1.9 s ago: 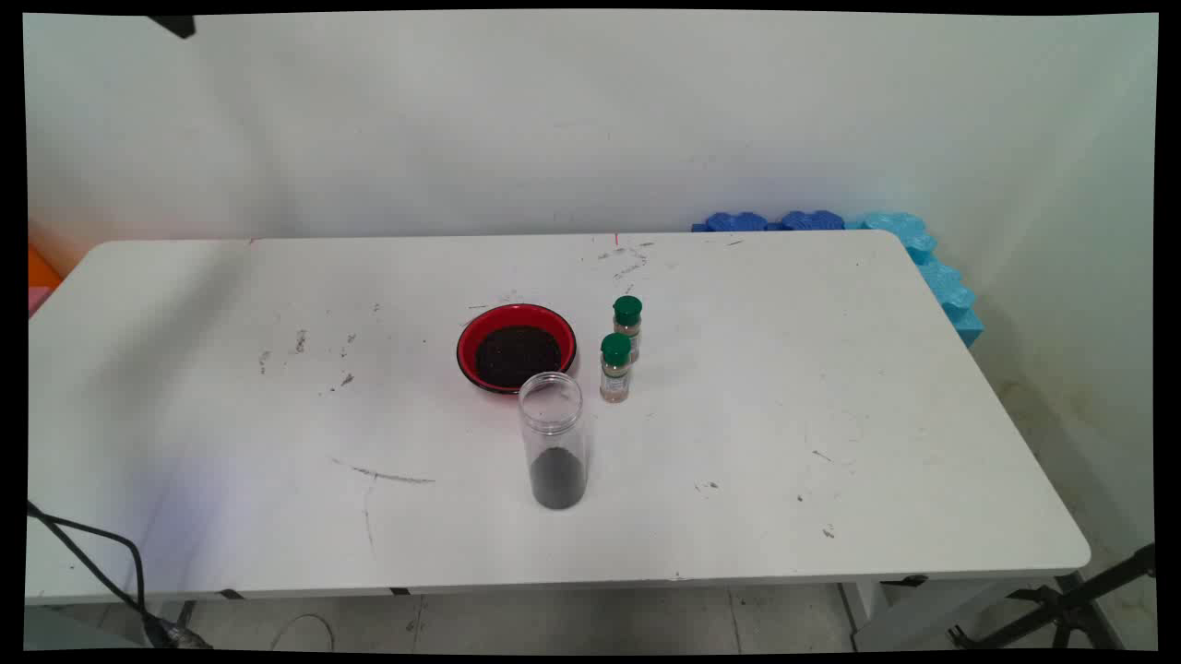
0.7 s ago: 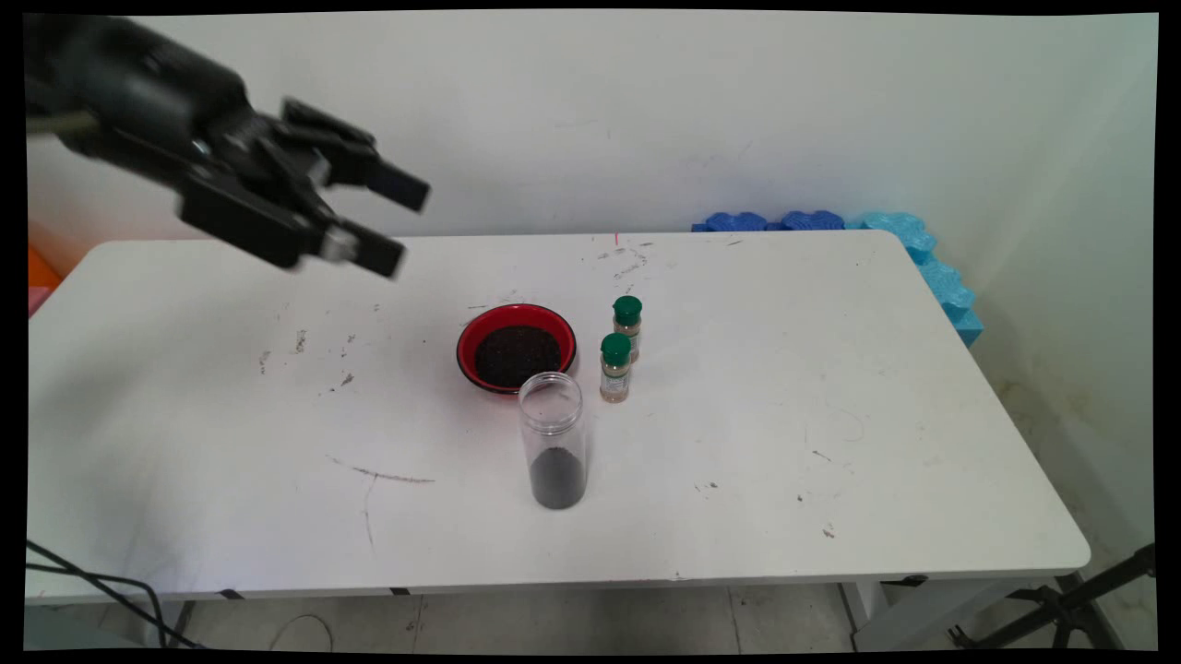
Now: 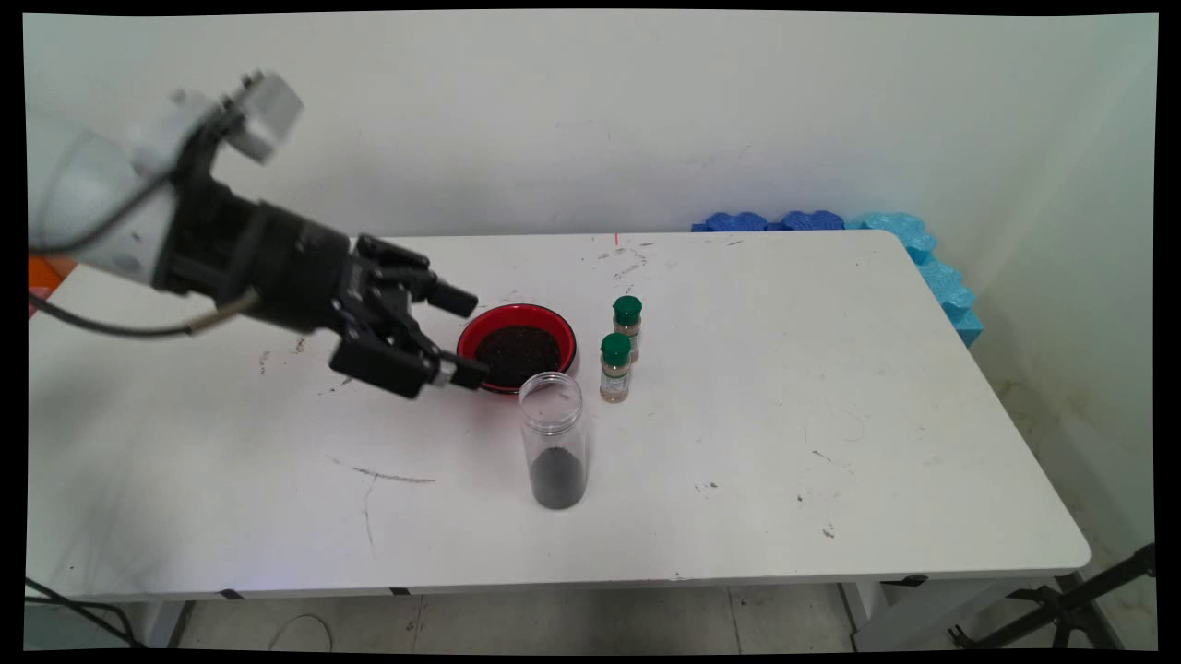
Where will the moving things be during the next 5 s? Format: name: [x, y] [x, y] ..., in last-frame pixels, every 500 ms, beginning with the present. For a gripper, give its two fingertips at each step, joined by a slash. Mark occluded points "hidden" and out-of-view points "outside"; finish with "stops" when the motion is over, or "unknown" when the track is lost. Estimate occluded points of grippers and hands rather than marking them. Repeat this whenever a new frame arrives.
clear plastic jar: [554, 441] [554, 441] [554, 441] [554, 441] [556, 442] [557, 435] [549, 400] [543, 359] [545, 302] [545, 265] [541, 261]
black two-finger gripper: [485, 378]/[474, 306] [497, 423]/[488, 355] [523, 442]/[512, 374] [550, 459]/[536, 391] [566, 460]/[552, 401] [573, 449]/[561, 401] [561, 408]/[553, 366] [552, 359]/[547, 326] [556, 281]/[550, 266] [555, 230]/[542, 240] [550, 219]/[526, 254]

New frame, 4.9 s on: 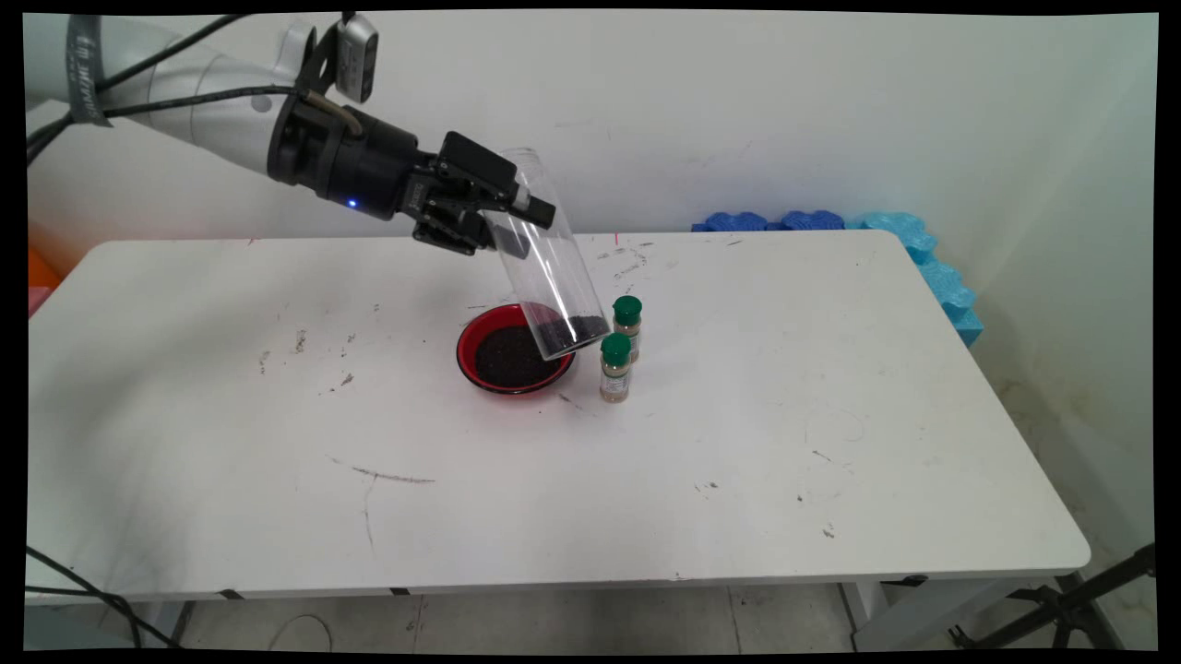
clear plastic jar: [543, 256] [539, 273] [535, 289] [534, 297] [547, 272] [559, 248] [563, 235] [564, 232] [570, 228] [576, 221] [579, 208]
black two-finger gripper: [552, 216]/[528, 249] [546, 227]/[522, 269] [540, 238]/[516, 289] [537, 243]/[514, 302] [546, 225]/[526, 289] [554, 208]/[536, 277] [555, 199]/[541, 271] [555, 198]/[541, 270] [558, 197]/[546, 270] [559, 189]/[553, 264] [558, 180]/[557, 256]

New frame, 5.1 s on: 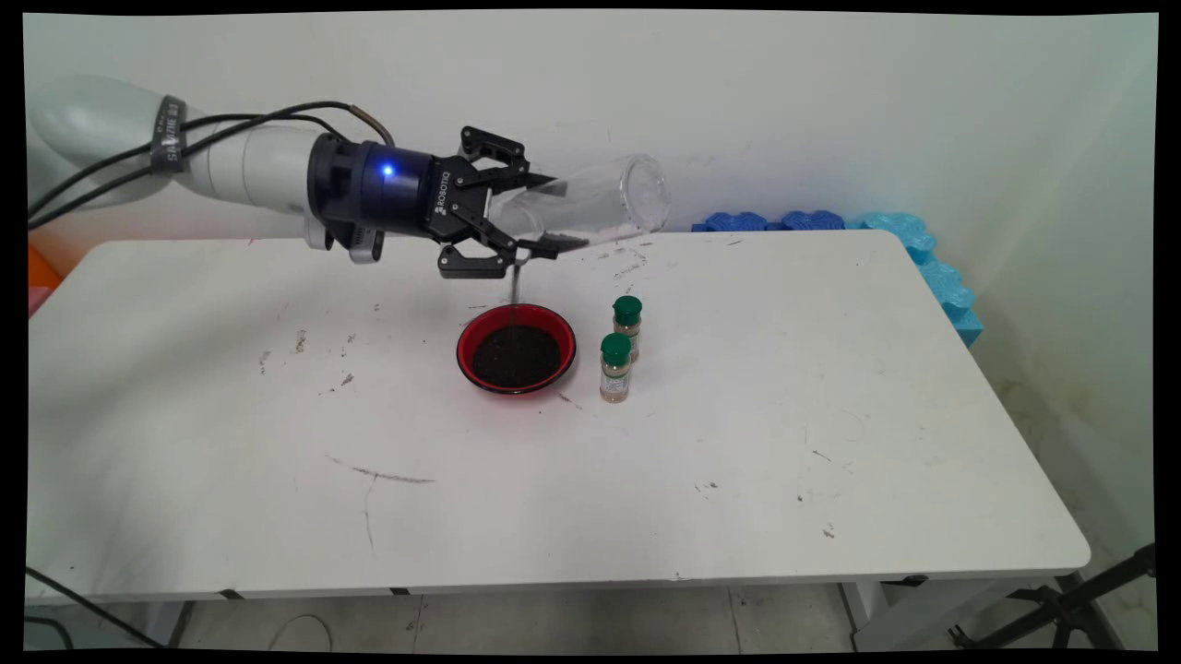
clear plastic jar: [579, 207] [579, 195] [579, 183] [578, 167] [578, 149] [575, 145] [571, 145] [562, 148] [550, 159] [536, 173] [521, 186]
black two-finger gripper: [557, 179]/[557, 255] [557, 173]/[557, 245] [559, 170]/[557, 234] [559, 158]/[557, 218] [557, 144]/[557, 203] [553, 140]/[556, 199] [550, 133]/[553, 199] [546, 114]/[546, 194] [538, 101]/[535, 186] [524, 106]/[523, 183] [512, 124]/[515, 182]

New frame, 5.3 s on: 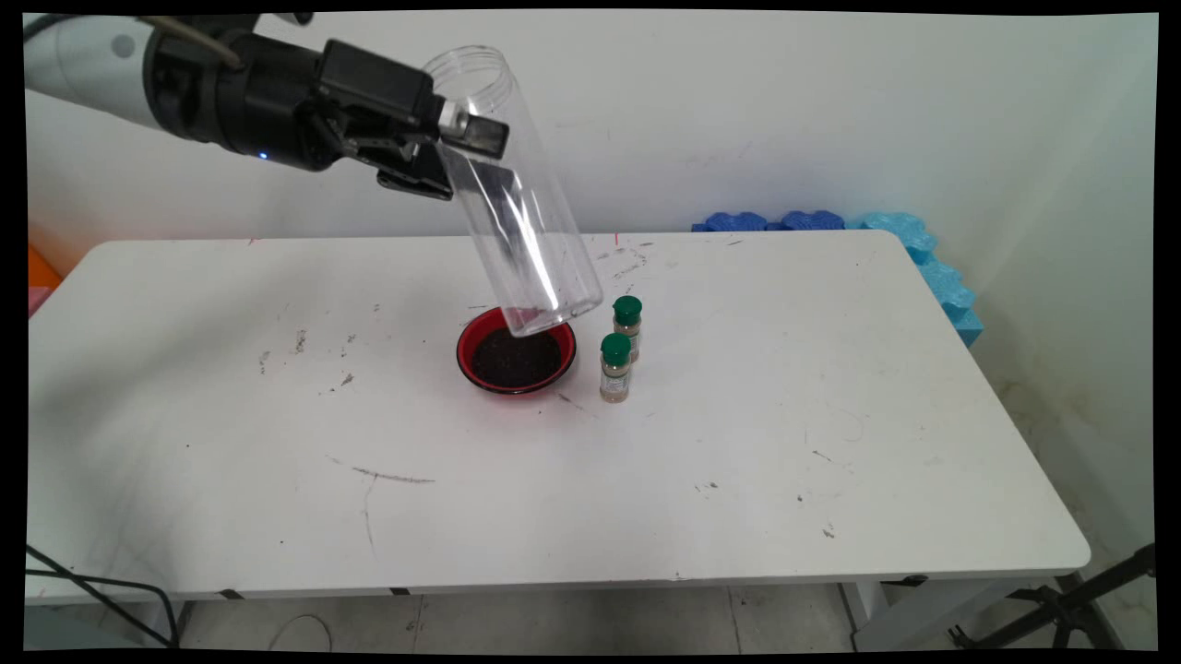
clear plastic jar: [511, 195] [492, 230] [480, 275] [483, 325] [494, 362] [507, 389] [520, 417] [525, 426] stops
black two-finger gripper: [506, 140]/[511, 181] [500, 206]/[501, 200] [478, 275]/[493, 236] [484, 345]/[492, 284] [497, 386]/[500, 318] [512, 412]/[510, 343] [528, 437]/[521, 369] [533, 444]/[526, 380] stops

